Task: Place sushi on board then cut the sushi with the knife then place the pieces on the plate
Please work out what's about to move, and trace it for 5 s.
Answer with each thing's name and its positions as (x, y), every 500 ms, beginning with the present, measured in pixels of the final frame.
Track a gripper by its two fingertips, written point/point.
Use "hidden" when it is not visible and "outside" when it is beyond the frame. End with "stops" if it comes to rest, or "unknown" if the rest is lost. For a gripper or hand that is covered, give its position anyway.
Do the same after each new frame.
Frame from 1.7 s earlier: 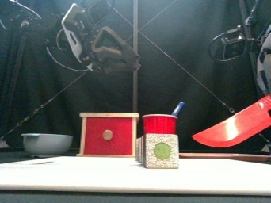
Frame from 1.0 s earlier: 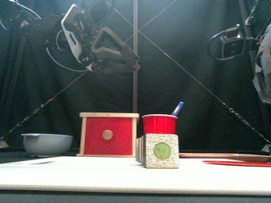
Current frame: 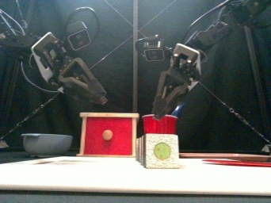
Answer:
sushi piece with red centre: (147, 150) (147, 150) (147, 150) (148, 150) (149, 150) hidden (177, 115) (198, 120) (198, 139) (198, 147) (197, 149)
robot's left gripper: (100, 94)/(95, 82) (95, 99)/(89, 88) (95, 99)/(89, 88) (94, 100)/(88, 90) stops
robot's right gripper: (159, 102)/(160, 111) (145, 115)/(149, 121) (147, 122)/(150, 127) (148, 127)/(152, 131) (150, 132)/(152, 135) (154, 132)/(156, 134) (175, 104)/(176, 108) (195, 109)/(197, 112) (192, 121)/(196, 123) (194, 126)/(200, 128) (192, 101)/(194, 109)

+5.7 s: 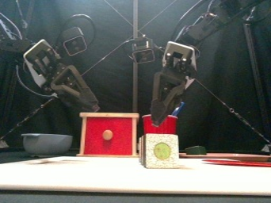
sushi piece with green centre: (152, 150) (152, 150) (152, 150) (168, 142) (189, 132) (209, 122) (210, 133) (211, 143) (211, 149) stops
robot's right gripper: (157, 107)/(159, 116) (150, 117)/(153, 125) (153, 131)/(155, 137) (158, 125)/(160, 130) (191, 106)/(193, 112) (206, 114)/(210, 118) (207, 129)/(213, 131) (203, 117)/(209, 123) (187, 96)/(186, 109) (162, 99)/(162, 113) (158, 109)/(158, 122)

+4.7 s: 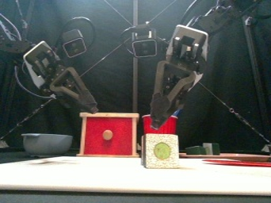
sushi piece with red centre: (156, 150) (156, 150) (156, 150) (157, 150) (171, 122) (198, 110) (225, 123) (229, 135) (229, 148) (229, 151) (229, 151)
robot's right gripper: (159, 101)/(159, 115) (159, 112)/(159, 124) (157, 117)/(158, 128) (159, 129)/(159, 136) (169, 111)/(170, 117) (197, 100)/(199, 105) (223, 114)/(227, 117) (228, 126)/(234, 129) (221, 125)/(228, 129) (200, 93)/(201, 106) (177, 93)/(176, 110)

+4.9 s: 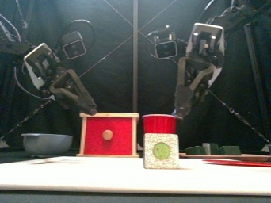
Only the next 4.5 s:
sushi piece with green centre: (161, 151) (161, 151) (162, 151) (171, 150) (189, 110) (210, 111) (226, 137) (239, 150) stops
robot's right gripper: (183, 92)/(182, 108) (161, 96)/(162, 117) (165, 122)/(163, 134) (174, 131)/(172, 138) (188, 100)/(188, 108) (210, 104)/(213, 110) (226, 125)/(233, 128) (227, 132)/(237, 135) (213, 103)/(221, 110) (210, 94)/(215, 103)

